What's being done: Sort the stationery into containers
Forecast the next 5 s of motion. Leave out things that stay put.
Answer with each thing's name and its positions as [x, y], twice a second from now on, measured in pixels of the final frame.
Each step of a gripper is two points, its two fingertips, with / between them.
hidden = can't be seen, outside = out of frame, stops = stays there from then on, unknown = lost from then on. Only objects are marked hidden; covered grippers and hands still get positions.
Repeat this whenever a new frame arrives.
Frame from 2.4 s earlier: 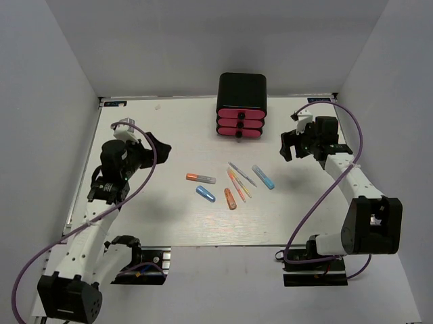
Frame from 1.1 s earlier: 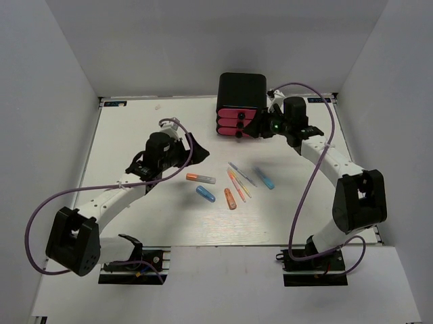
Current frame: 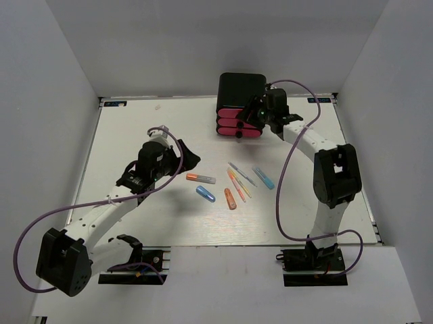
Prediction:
orange highlighter with clear cap: [201, 178] [201, 178] [201, 178] [201, 178] [201, 178] [201, 178] [203, 177] [204, 175] [209, 159] [226, 112] [239, 107]
robot's left gripper: [182, 162]/[199, 158] [181, 164]/[197, 159] [181, 166]/[197, 159] [179, 171]/[194, 161] [183, 175]/[196, 164] [189, 185]/[199, 176] [196, 179]/[204, 170] [200, 176]/[203, 173] [203, 159]/[207, 156] [221, 110]/[224, 106] [236, 108]/[239, 104]
robot's right gripper: [237, 117]/[246, 121] [238, 113]/[243, 116] [239, 120]/[244, 123] [236, 127]/[247, 133] [236, 138]/[250, 143] [240, 162]/[253, 156] [244, 176]/[253, 162] [247, 179]/[256, 161] [254, 172]/[258, 166] [261, 168]/[262, 167] [265, 169]/[266, 168]

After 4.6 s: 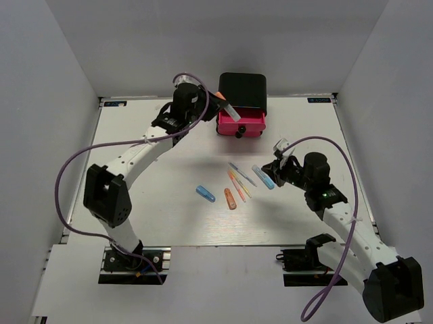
orange highlighter with clear cap: [228, 107] [239, 107] [241, 107] [244, 108] [244, 115] hidden hidden hidden hidden hidden hidden
blue highlighter with clear cap: [263, 177] [263, 177] [263, 177] [263, 177] [263, 177] [263, 177] [263, 177] [263, 176] [261, 166] [251, 133] [242, 108]
robot's left gripper: [223, 106]/[227, 103] [238, 107]/[241, 104] [241, 109]/[245, 106] [238, 108]/[242, 104] [234, 111]/[245, 100] [217, 107]/[233, 96] [185, 150]/[203, 140] [181, 166]/[199, 156] [193, 163]/[208, 155] [203, 163]/[219, 157] [206, 162]/[221, 156]
robot's right gripper: [262, 167]/[262, 167] [266, 169]/[267, 168] [266, 169]/[268, 167] [266, 170]/[269, 167] [264, 173]/[270, 167] [261, 175]/[269, 167] [260, 176]/[269, 168] [263, 180]/[269, 174] [265, 172]/[268, 168] [252, 135]/[254, 129] [244, 111]/[246, 106]

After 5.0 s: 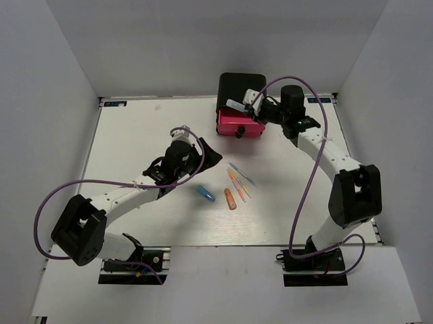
blue highlighter with clear cap: [242, 108] [241, 120] [241, 120] [241, 120] [241, 120] [242, 115] hidden hidden hidden hidden hidden
robot's left gripper: [206, 162]/[221, 156] [213, 156]/[224, 151] [233, 145]/[239, 141] [239, 139]/[246, 134] [241, 131]/[247, 127] [243, 125]/[248, 121] [244, 120]/[250, 115] [243, 117]/[250, 111] [242, 119]/[253, 112] [232, 130]/[246, 125] [191, 163]/[207, 157]
robot's right gripper: [244, 111]/[245, 106] [244, 116]/[249, 104] [267, 102]/[267, 102] [274, 136]/[274, 136] [275, 138]/[275, 138] [278, 142]/[278, 142] [279, 145]/[279, 145] [280, 146]/[280, 146] [278, 151]/[279, 150] [264, 158]/[272, 152] [248, 132]/[255, 131]

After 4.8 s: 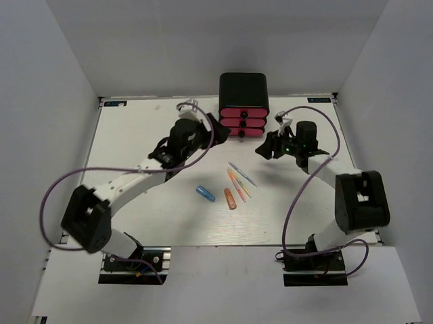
short translucent blue cutter: [206, 194] [206, 194] [206, 194] [206, 194] [206, 194] [206, 194] [206, 194] [206, 194] [208, 193] [215, 187] [219, 180]
robot's left gripper: [213, 134]/[229, 130] [181, 175]/[197, 168] [179, 179]/[195, 170] [179, 181]/[195, 172] [180, 182]/[195, 173] [180, 183]/[196, 174] [184, 188]/[199, 178] [186, 193]/[203, 183] [200, 194]/[212, 186] [210, 191]/[213, 189] [218, 172]/[219, 171]
robot's right gripper: [256, 150]/[263, 146] [241, 126]/[249, 127] [239, 124]/[246, 127] [238, 127]/[242, 128] [238, 124]/[245, 127] [239, 123]/[244, 125] [244, 137]/[248, 139] [243, 145]/[253, 148] [253, 167]/[256, 166] [251, 181]/[262, 171] [255, 183]/[261, 175]

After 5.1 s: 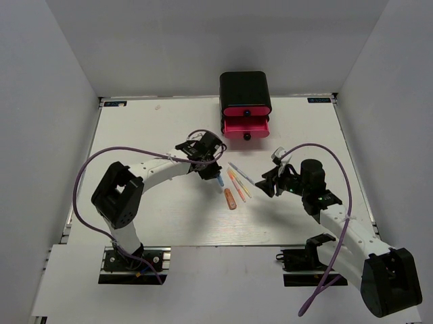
short translucent blue cutter: [219, 178] [223, 170] [243, 128] [245, 122] [245, 118] [243, 125] stops
short translucent orange cutter: [230, 198] [230, 198] [230, 198] [230, 198] [230, 198] [230, 198] [230, 198] [230, 198] [230, 198] [230, 194] [228, 175]
robot's left gripper: [216, 175]/[217, 175] [220, 167]/[221, 167] [239, 129]/[240, 129] [244, 122]/[245, 121] [241, 119]/[242, 118] [238, 129]/[242, 121] [240, 124]/[242, 120] [202, 139]/[213, 129] [170, 177]/[183, 165] [169, 181]/[182, 169] [168, 184]/[181, 172]
robot's right gripper: [255, 183]/[262, 175] [255, 183]/[262, 176] [257, 184]/[264, 176] [260, 186]/[268, 178] [260, 186]/[268, 178] [260, 187]/[270, 177] [259, 190]/[264, 182] [237, 190]/[240, 180] [227, 200]/[235, 191] [224, 202]/[232, 193] [227, 199]/[230, 195]

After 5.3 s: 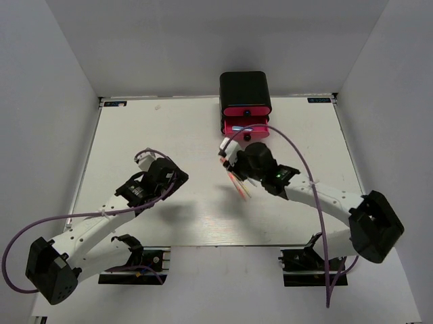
short translucent orange cutter: [227, 165] [247, 128] [249, 117] [248, 124] [250, 126] [252, 129] [252, 130] hidden hidden hidden hidden
robot's left gripper: [173, 186]/[186, 175] [177, 187]/[190, 176] [177, 187]/[191, 177] [178, 187]/[191, 177] [179, 187]/[192, 177] [180, 187]/[193, 177] [181, 187]/[194, 177] [181, 187]/[194, 177] [181, 188]/[194, 178] [181, 187]/[194, 177] [184, 183]/[197, 173]
robot's right gripper: [228, 168]/[231, 163] [246, 124]/[249, 119] [247, 126]/[248, 120] [248, 127]/[249, 122] [250, 128]/[251, 121] [253, 126]/[253, 125] [253, 142]/[253, 142] [256, 138]/[256, 138] [253, 132]/[253, 132] [250, 124]/[251, 124] [250, 126]/[250, 123]

